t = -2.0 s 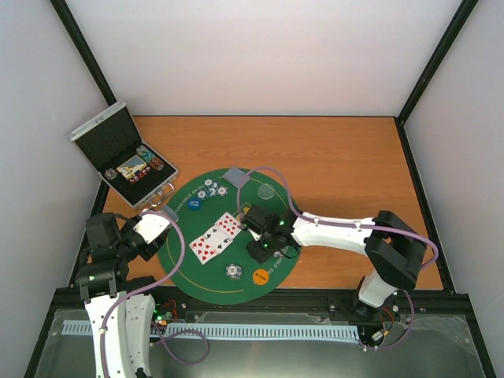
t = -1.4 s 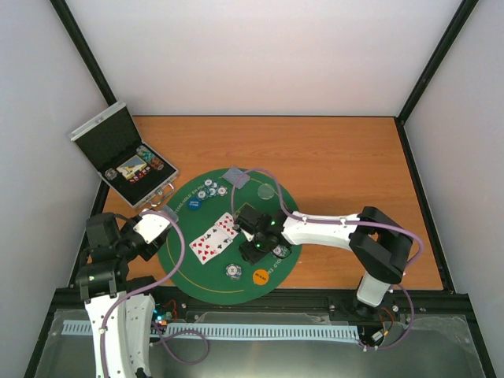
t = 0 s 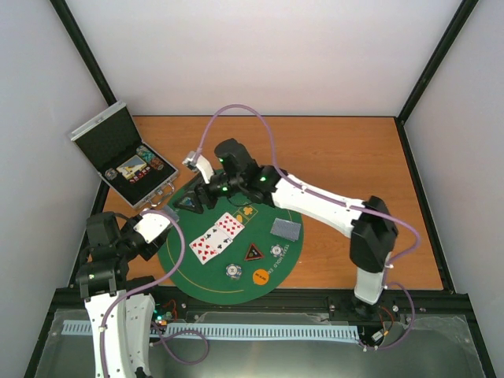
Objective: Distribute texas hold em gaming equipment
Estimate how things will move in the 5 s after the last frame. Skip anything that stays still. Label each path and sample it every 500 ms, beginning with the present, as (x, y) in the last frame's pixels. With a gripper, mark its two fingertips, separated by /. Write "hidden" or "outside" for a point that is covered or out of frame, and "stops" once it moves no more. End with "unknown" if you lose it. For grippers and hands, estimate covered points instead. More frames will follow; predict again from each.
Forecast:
robot's right gripper: (174, 205)/(184, 190) (165, 218)/(172, 208) (168, 215)/(174, 206) (169, 214)/(176, 203) (171, 212)/(177, 202) (173, 209)/(176, 203) (175, 206)/(176, 205) (173, 208)/(177, 203) (168, 213)/(175, 201) (171, 211)/(176, 203) (174, 207)/(176, 204)

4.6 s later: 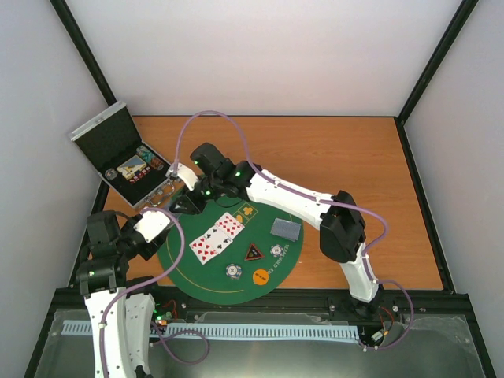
blue-backed playing card: (170, 213) (172, 210) (174, 206) (188, 188) (234, 182) (250, 195) (249, 208) (243, 210) (238, 211) stops
robot's right gripper: (171, 210)/(175, 204) (174, 206)/(176, 204) (177, 201)/(177, 201) (196, 177)/(196, 177) (251, 177)/(251, 177) (255, 204)/(255, 204) (256, 212)/(256, 212) (251, 217)/(251, 217) (247, 217)/(248, 218) (240, 213)/(247, 220) (240, 208)/(260, 227)

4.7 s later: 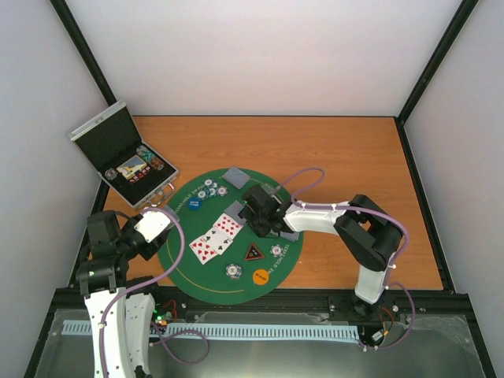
blue-backed playing card: (166, 217) (166, 217) (166, 217) (166, 217) (166, 217) (168, 216) (172, 212) (177, 206) (189, 195) (245, 188) (248, 193)
robot's right gripper: (241, 214)/(252, 226) (227, 196)/(251, 205) (175, 202)/(184, 189) (163, 220)/(170, 209) (168, 214)/(175, 206) (171, 213)/(177, 205) (175, 210)/(178, 205) (180, 205)/(180, 205) (195, 182)/(195, 182) (257, 191)/(257, 191) (257, 194)/(257, 194)

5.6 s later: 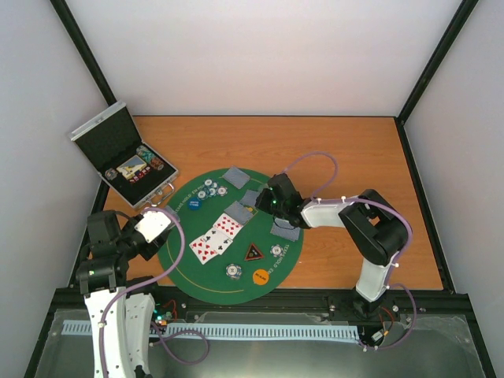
deck of blue-backed cards: (166, 217) (166, 217) (166, 217) (166, 217) (167, 218) (167, 218) (198, 212) (252, 201) (306, 190) (313, 193) (313, 195)
robot's left gripper: (158, 218)/(170, 230) (158, 218)/(170, 230) (157, 218)/(169, 230) (157, 218)/(169, 230) (158, 218)/(170, 230) (157, 218)/(169, 230) (152, 212)/(175, 237) stops
robot's right gripper: (257, 199)/(258, 199) (257, 201)/(257, 201) (255, 201)/(261, 206) (245, 190)/(263, 195) (182, 204)/(188, 192) (166, 223)/(167, 219) (174, 215)/(175, 214) (304, 172)/(305, 173) (316, 190)/(319, 193) (318, 194)/(325, 200) (338, 177)/(359, 191)

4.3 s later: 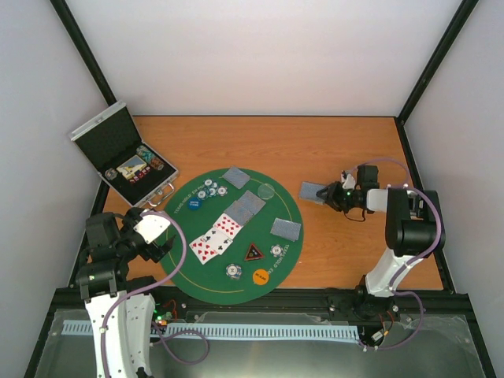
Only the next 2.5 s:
robot's left gripper: (150, 210)/(174, 235) (150, 210)/(174, 235) (144, 197)/(171, 214) (129, 175)/(159, 175) (137, 178)/(165, 179) (137, 175)/(165, 176)
robot's right gripper: (317, 194)/(322, 199) (323, 188)/(341, 202) (371, 158)/(398, 172) (355, 185)/(384, 192) (340, 173)/(369, 172) (338, 175)/(367, 174)

